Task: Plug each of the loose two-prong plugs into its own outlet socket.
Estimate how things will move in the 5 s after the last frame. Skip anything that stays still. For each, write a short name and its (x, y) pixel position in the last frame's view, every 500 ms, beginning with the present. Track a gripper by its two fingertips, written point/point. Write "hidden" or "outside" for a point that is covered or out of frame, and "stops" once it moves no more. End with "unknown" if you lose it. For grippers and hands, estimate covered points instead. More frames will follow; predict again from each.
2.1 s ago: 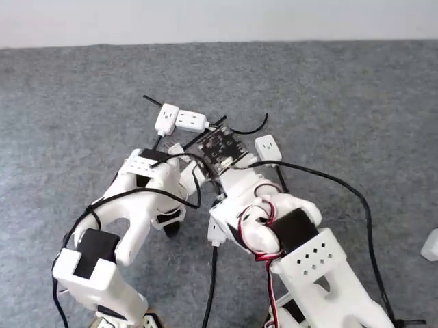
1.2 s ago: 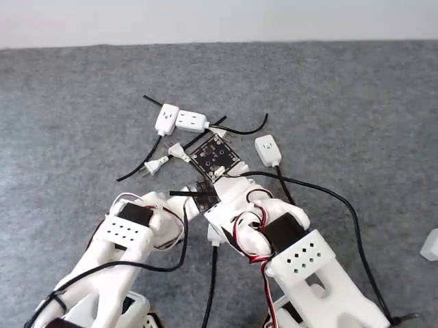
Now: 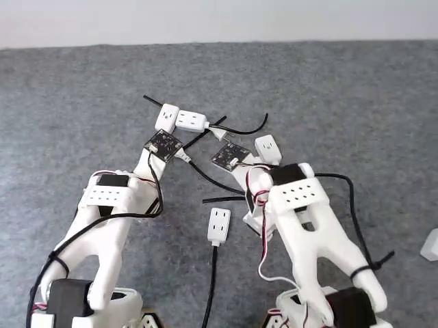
white two-prong plug with black cord: (267, 220) (285, 219) (289, 219) (289, 219) (289, 219) (289, 219) (289, 219) (289, 219) (289, 219) (285, 211) (259, 201)
right gripper: (261, 222)/(270, 216) (278, 218)/(289, 211) (281, 218)/(295, 211) (281, 218)/(296, 211) (281, 218)/(297, 212) (282, 218)/(296, 212) (283, 218)/(296, 213) (283, 218)/(295, 213) (283, 217)/(294, 213) (279, 208)/(290, 204) (254, 199)/(264, 194)

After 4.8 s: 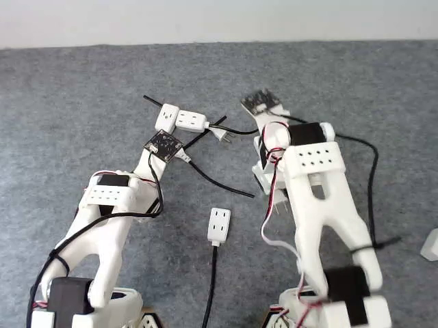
white two-prong plug with black cord: (279, 199) (230, 203) (214, 201) (210, 197) (214, 191) (218, 186) (220, 192) (222, 199) (223, 206) (219, 210) (220, 212)
left gripper: (134, 214)/(141, 216) (135, 214)/(142, 216) (136, 216)/(142, 218) (135, 216)/(142, 218) (133, 214)/(140, 216) (131, 211)/(138, 213) (128, 210)/(135, 212) (126, 209)/(133, 210) (124, 208)/(131, 209) (124, 208)/(131, 209) (128, 212)/(135, 214)
right gripper: (273, 197)/(284, 192) (225, 203)/(235, 197) (209, 202)/(219, 195) (205, 197)/(215, 191) (209, 191)/(220, 186) (213, 185)/(224, 180) (214, 192)/(225, 187) (216, 198)/(227, 194) (218, 205)/(229, 201) (214, 209)/(225, 205) (214, 211)/(225, 207)

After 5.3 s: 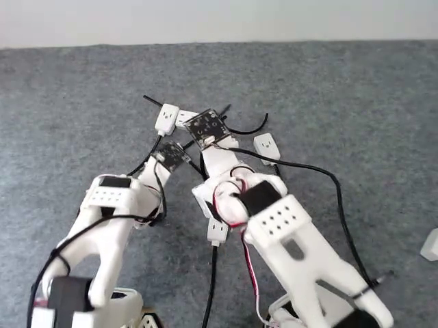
white two-prong plug with black cord: (219, 215) (219, 216) (218, 217) (219, 217) (221, 215) (223, 214) (223, 215) (222, 216) (221, 219) (221, 223) (220, 227)
left gripper: (135, 219)/(142, 221) (140, 226)/(147, 227) (146, 234)/(153, 233) (143, 233)/(151, 232) (128, 221)/(136, 222) (114, 209)/(120, 211) stops
right gripper: (214, 215)/(224, 209) (214, 216)/(224, 210) (214, 217)/(223, 211) (214, 217)/(224, 211) (216, 215)/(226, 210) (218, 214)/(229, 208) (218, 215)/(228, 210) (217, 216)/(227, 211) (217, 219)/(227, 214) (216, 224)/(226, 219) (216, 229)/(226, 223)

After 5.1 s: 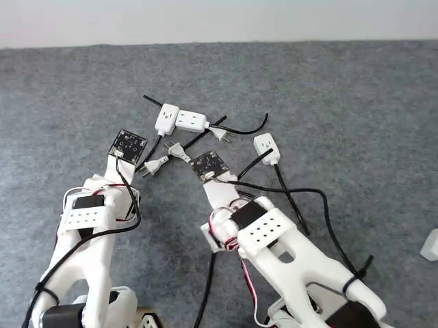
white two-prong plug with black cord: (220, 228) (216, 225) (222, 218) (283, 198) hidden hidden hidden hidden (433, 231) stops
white outlet socket with long black cord: (218, 233) (215, 231) (221, 224) (280, 207) hidden hidden hidden hidden (424, 243) stops
white outlet socket with black cord: (267, 150) (267, 150) (267, 150) (267, 150) (267, 150) (267, 150) (267, 150) (267, 150) (267, 150) (263, 152) (245, 163)
left gripper: (114, 209)/(120, 211) (114, 209)/(120, 211) (114, 209)/(120, 211) (114, 209)/(120, 211) (115, 208)/(122, 210) (116, 208)/(123, 210) (117, 207)/(124, 209) (118, 206)/(125, 208) (115, 203)/(122, 205) (112, 198)/(118, 200) (112, 198)/(118, 200)
right gripper: (216, 230)/(226, 224) (211, 227)/(221, 221) (217, 219)/(227, 214) (277, 198)/(288, 197) outside outside outside (402, 174)/(421, 186) (308, 145)/(332, 148) (270, 144)/(291, 144) (256, 156)/(274, 153)

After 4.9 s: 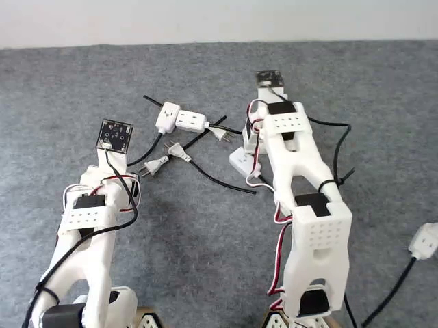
white outlet socket with black cord: (245, 163) (243, 166) (241, 169) (241, 169) (241, 169) (241, 169) (240, 169) (245, 179) (250, 192) (245, 201) (230, 214)
left gripper: (112, 198)/(118, 200) (112, 198)/(118, 200) (112, 198)/(118, 200) (111, 198)/(118, 200) (108, 198)/(115, 200) (104, 199)/(111, 200) (100, 199)/(107, 200) stops
right gripper: (253, 152)/(272, 150) (266, 172)/(281, 168) (279, 193)/(291, 186) (295, 217)/(307, 209) (302, 227)/(312, 221) (304, 229)/(312, 224) (306, 231)/(311, 227) (309, 228)/(314, 224) (312, 223)/(317, 219) (294, 204)/(299, 201) (246, 220)/(251, 216)

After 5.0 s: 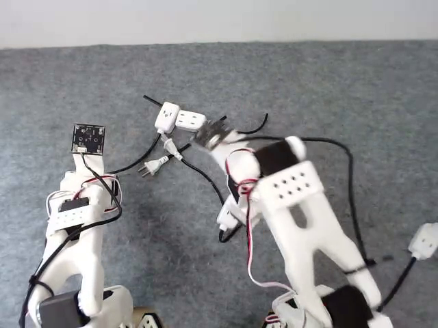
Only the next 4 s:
white outlet socket with black cord: (230, 214) (235, 213) (244, 214) (244, 214) (238, 215) (222, 225) (212, 232) stops
right gripper: (246, 220)/(251, 216) (264, 236)/(271, 235) (250, 197)/(263, 192) (260, 208)/(272, 204) (246, 215)/(258, 210) (229, 224)/(240, 218) (222, 236)/(233, 229) (220, 218)/(230, 211) (207, 204)/(217, 196)

